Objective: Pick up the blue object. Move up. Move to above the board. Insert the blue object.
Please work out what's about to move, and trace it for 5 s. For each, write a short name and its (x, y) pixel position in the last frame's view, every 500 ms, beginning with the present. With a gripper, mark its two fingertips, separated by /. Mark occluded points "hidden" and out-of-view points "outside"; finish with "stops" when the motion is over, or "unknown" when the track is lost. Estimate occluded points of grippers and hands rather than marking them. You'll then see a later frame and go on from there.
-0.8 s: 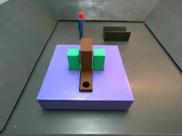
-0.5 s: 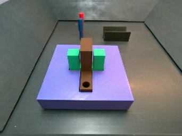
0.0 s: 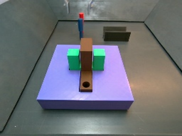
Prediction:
blue cylindrical peg: (81, 28) (81, 28) (79, 29) (79, 28) (79, 28) (79, 22) (79, 14) hidden hidden hidden (84, 2)
gripper: (88, 13)/(69, 12) (88, 22)/(70, 22) (83, 25)/(75, 25) (82, 24)/(74, 24) (83, 24)/(75, 24) (83, 24)/(75, 24) (83, 6)/(74, 6) outside outside outside outside

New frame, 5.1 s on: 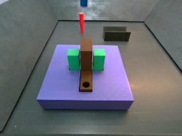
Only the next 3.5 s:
blue cylindrical peg: (84, 2) (83, 15) (82, 42) (82, 61) (83, 66) (84, 68) (86, 70) (86, 73)
gripper: outside outside (91, 36)/(71, 35) (91, 61)/(74, 58) (92, 64)/(75, 61) (92, 65)/(75, 62) (95, 66)/(79, 64) (94, 73)/(79, 70)

